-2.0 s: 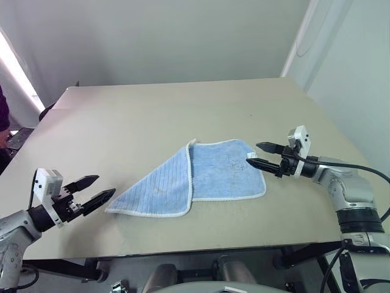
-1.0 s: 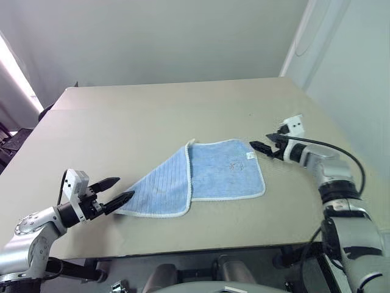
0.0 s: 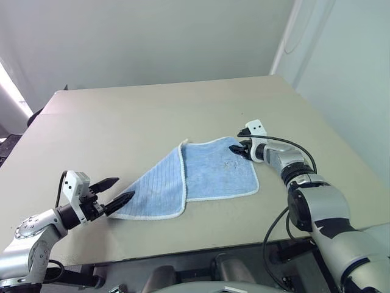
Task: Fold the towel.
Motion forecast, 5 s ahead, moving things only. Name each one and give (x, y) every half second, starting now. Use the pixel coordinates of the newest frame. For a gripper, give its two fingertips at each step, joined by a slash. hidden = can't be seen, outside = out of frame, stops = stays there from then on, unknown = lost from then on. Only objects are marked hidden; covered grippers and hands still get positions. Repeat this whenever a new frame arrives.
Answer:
light blue towel: (187, 179) (187, 179) (187, 179) (188, 179) (192, 179) (192, 177) (183, 168) (185, 137) (191, 120) (192, 151) (194, 166)
left gripper: (119, 178)/(135, 192) (132, 173)/(148, 192) (170, 190)/(183, 213) (180, 193)/(186, 220) (187, 205)/(189, 219) (178, 199)/(179, 201) (128, 143)/(128, 144) (113, 105)/(113, 107) (109, 107)/(110, 109) (95, 152)/(97, 155) (113, 171)/(116, 182)
right gripper: (238, 137)/(229, 147) (235, 143)/(232, 145) (233, 143)/(231, 145) (235, 143)/(233, 145) (240, 142)/(239, 142) (241, 140)/(240, 141) (242, 135)/(241, 136) (246, 109)/(244, 111) (257, 96)/(254, 97) (269, 139)/(266, 139) (266, 150)/(263, 150)

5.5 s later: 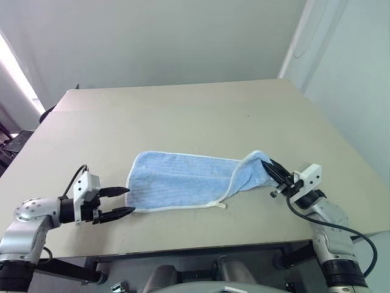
light blue towel: (195, 180) (195, 180) (195, 179) (210, 159) (205, 121) (206, 118) (204, 159) (195, 178) (206, 175) stops
left gripper: (130, 190)/(135, 208) (132, 194)/(136, 209) (132, 204)/(134, 209) (122, 167)/(123, 168) (127, 98)/(128, 100) (115, 105)/(115, 107) (107, 168)/(108, 170) (105, 187)/(106, 189) (123, 162)/(125, 165) (137, 154)/(140, 157) (121, 137)/(136, 150)
right gripper: (264, 160)/(261, 160) (262, 157)/(259, 157) (262, 153)/(259, 153) (277, 136)/(274, 135) (281, 95)/(278, 94) (277, 103)/(275, 102) (277, 149)/(274, 148) (278, 176)/(275, 175) (281, 170)/(278, 170) (270, 166)/(266, 165) (281, 157)/(258, 161)

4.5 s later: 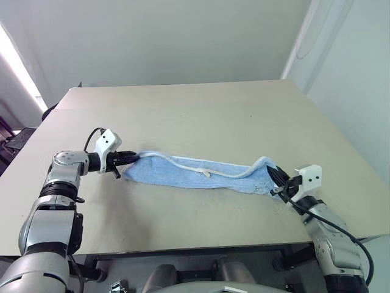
light blue towel: (204, 173) (205, 174) (205, 174) (205, 174) (205, 174) (205, 174) (205, 174) (198, 173) (199, 173) (206, 173) (246, 174)
left gripper: (137, 154)/(140, 157) (121, 137)/(136, 150) (136, 140)/(148, 156) (152, 161)/(161, 179) (163, 166)/(173, 184) (164, 166)/(174, 184) (163, 167)/(173, 184) (165, 168)/(175, 185) (163, 166)/(173, 184) (159, 165)/(170, 182) (157, 167)/(168, 184)
right gripper: (270, 166)/(266, 165) (281, 157)/(258, 161) (294, 160)/(274, 160) (288, 186)/(279, 178) (287, 200)/(278, 186) (286, 199)/(276, 186) (289, 205)/(282, 193) (277, 197)/(271, 184) (273, 189)/(268, 180) (276, 182)/(274, 181) (319, 172)/(317, 172)

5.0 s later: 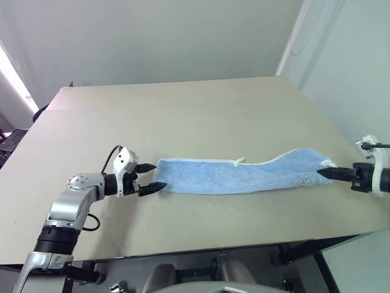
light blue towel: (246, 174) (216, 177) (209, 178) (208, 178) (208, 178) (206, 178) (208, 178) (189, 178) (170, 178) (177, 179) (188, 179)
left gripper: (157, 167)/(168, 184) (155, 172)/(166, 189) (155, 172)/(166, 189) (153, 170)/(165, 187) (149, 167)/(161, 183) (140, 168)/(152, 177) (166, 178)/(169, 178) (148, 178)/(151, 178) (130, 178)/(132, 178) (151, 180)/(152, 180) (180, 181)/(182, 181)
right gripper: (319, 172)/(317, 172) (253, 165)/(252, 165) (216, 184)/(215, 186) (221, 159)/(216, 169) (214, 169)/(207, 182) (211, 161)/(203, 177) (214, 151)/(202, 161) (222, 149)/(210, 159) (231, 147)/(218, 157) (237, 150)/(223, 160) (246, 155)/(231, 164)

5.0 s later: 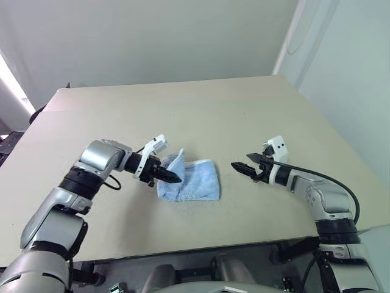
light blue towel: (188, 179) (195, 178) (195, 178) (195, 179) (195, 182) (195, 182) (194, 181) (191, 181) (193, 174) (210, 146) (214, 138)
left gripper: (180, 181)/(182, 181) (202, 181)/(204, 181) (201, 175)/(207, 186) (199, 161)/(204, 179) (200, 174)/(204, 193) (201, 175)/(204, 196) (202, 176)/(205, 198) (184, 170)/(187, 193) (164, 161)/(170, 182) (159, 157)/(167, 176) (156, 157)/(166, 175)
right gripper: (246, 155)/(231, 164) (252, 157)/(235, 165) (253, 160)/(236, 166) (251, 154)/(234, 161) (243, 157)/(228, 163) (225, 170)/(215, 174) (207, 184)/(204, 183) (203, 185)/(200, 184) (203, 178)/(201, 177) (218, 148)/(216, 146) (219, 140)/(217, 138)

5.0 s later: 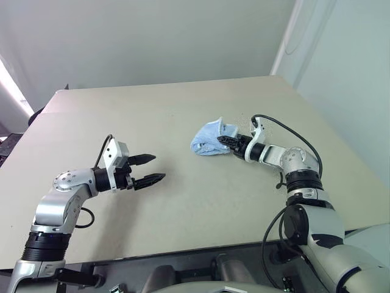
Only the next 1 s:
left gripper: (156, 157)/(166, 175) (151, 156)/(161, 174) (141, 151)/(152, 167)
right gripper: (219, 140)/(217, 138) (235, 156)/(226, 144) (249, 145)/(238, 164)

